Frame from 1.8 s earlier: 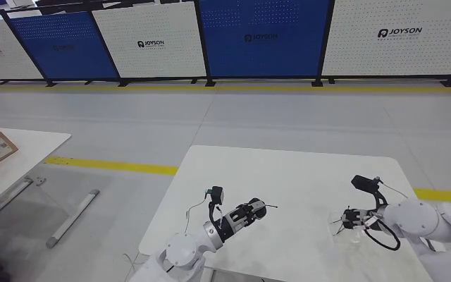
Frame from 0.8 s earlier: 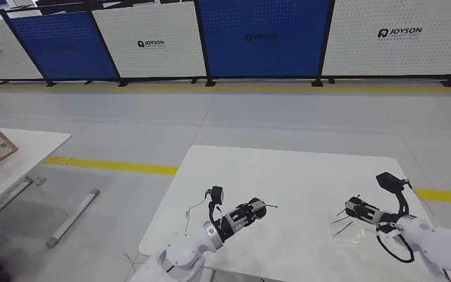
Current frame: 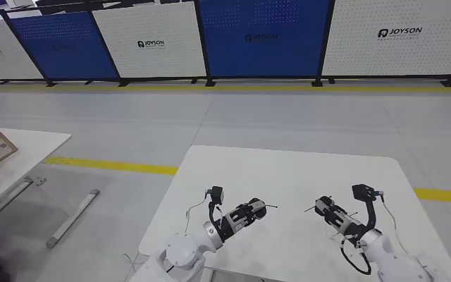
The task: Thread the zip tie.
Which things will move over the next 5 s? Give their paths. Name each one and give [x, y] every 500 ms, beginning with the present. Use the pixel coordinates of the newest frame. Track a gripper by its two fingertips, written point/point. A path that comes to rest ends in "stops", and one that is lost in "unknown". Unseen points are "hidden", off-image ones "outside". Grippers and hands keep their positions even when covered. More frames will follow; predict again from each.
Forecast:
black zip tie: [318, 204] [312, 202] [306, 200] [304, 200] [304, 200] [300, 201] [297, 202] [303, 202] stops
robot's left gripper: [265, 201]/[265, 201] [265, 201]/[265, 201] [265, 201]/[265, 201] [276, 207]/[276, 207] [273, 201]/[273, 201] [269, 196]/[269, 196] stops
robot's right gripper: [315, 201]/[316, 201] [318, 196]/[318, 196] [301, 195]/[301, 195] [301, 195]/[301, 195] [301, 195]/[301, 195] [301, 192]/[301, 192] [294, 197]/[294, 197] [300, 198]/[300, 198] [297, 196]/[297, 196] [295, 195]/[295, 195] [300, 196]/[300, 196]

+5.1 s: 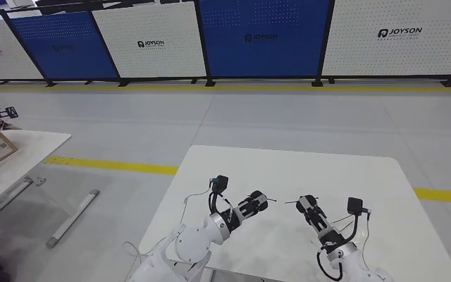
black zip tie: [302, 201] [295, 199] [293, 199] [292, 198] [291, 198] [290, 199] [288, 199] stops
robot's right gripper: [300, 196]/[300, 196] [293, 194]/[293, 194] [292, 193]/[292, 194] [290, 194]/[290, 194] [288, 194]/[288, 194] [287, 194]/[288, 194] [285, 194]/[285, 194] [281, 195]/[281, 195] stops

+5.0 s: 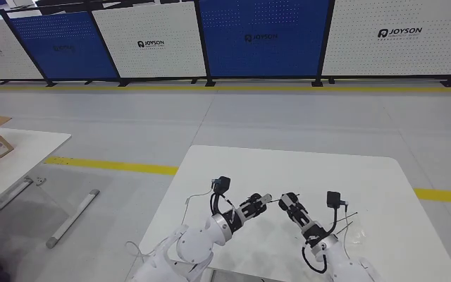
robot's left gripper: [264, 198]/[273, 195] [267, 198]/[270, 196] [269, 197]/[269, 197] [271, 198]/[271, 198] [271, 198]/[271, 198] [261, 198]/[273, 193] [265, 198]/[269, 197] [267, 197]/[268, 197] [265, 197]/[269, 195] [266, 196]/[267, 196] [264, 188]/[264, 188]

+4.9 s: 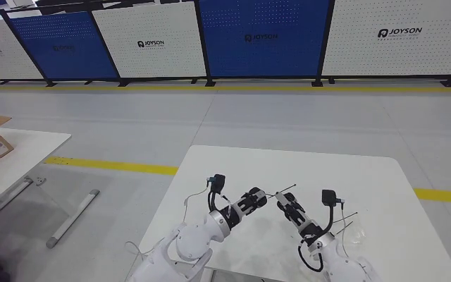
black zip tie: [282, 191] [280, 187] [278, 182] [278, 180] [279, 181] [281, 182] [283, 185] [286, 187] [288, 189] stops
robot's left gripper: [265, 191]/[266, 191] [265, 187]/[265, 187] [260, 183]/[260, 182] [260, 183]/[261, 183] [262, 183]/[262, 183] [263, 185]/[264, 184] [266, 186]/[266, 186] [268, 189]/[269, 189] [270, 191]/[270, 191] stops
robot's right gripper: [276, 193]/[281, 196] [274, 199]/[285, 205] [268, 208]/[292, 209] [261, 216]/[283, 212] [261, 213]/[291, 206] [263, 210]/[294, 202] [264, 207]/[296, 200] [266, 201]/[288, 196] [268, 198]/[284, 194] [269, 197]/[283, 193] [273, 195]/[279, 193]

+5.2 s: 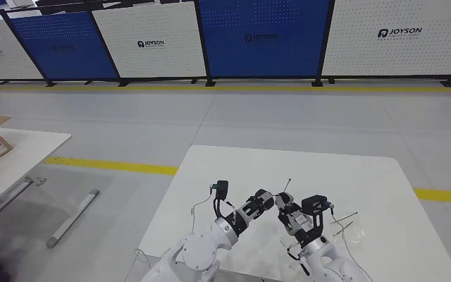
black zip tie: [268, 195] [268, 193] [267, 193] [268, 195] [268, 195] [268, 195] [268, 193] [265, 192] [265, 192] [260, 188] [248, 188]
black zip tie: [284, 191] [288, 190] [287, 190] [288, 193] [286, 193] [283, 193] [280, 194] [273, 196] [270, 197] [264, 195] [253, 194]
robot's left gripper: [272, 192]/[272, 192] [272, 190]/[272, 190] [272, 190]/[272, 190] [273, 192]/[273, 192] [273, 192]/[273, 192] [273, 191]/[273, 191] [274, 191]/[274, 191] [272, 188]/[272, 188] [272, 189]/[272, 189] [266, 185]/[266, 185] [249, 184]/[249, 183]
robot's right gripper: [276, 194]/[277, 194] [274, 195]/[274, 195] [274, 195]/[276, 195] [270, 197]/[284, 193] [274, 195]/[282, 192] [278, 194]/[278, 194] [274, 196]/[275, 196] [273, 198]/[273, 197] [272, 198]/[273, 198] [279, 196]/[295, 193] [347, 200]/[363, 204]

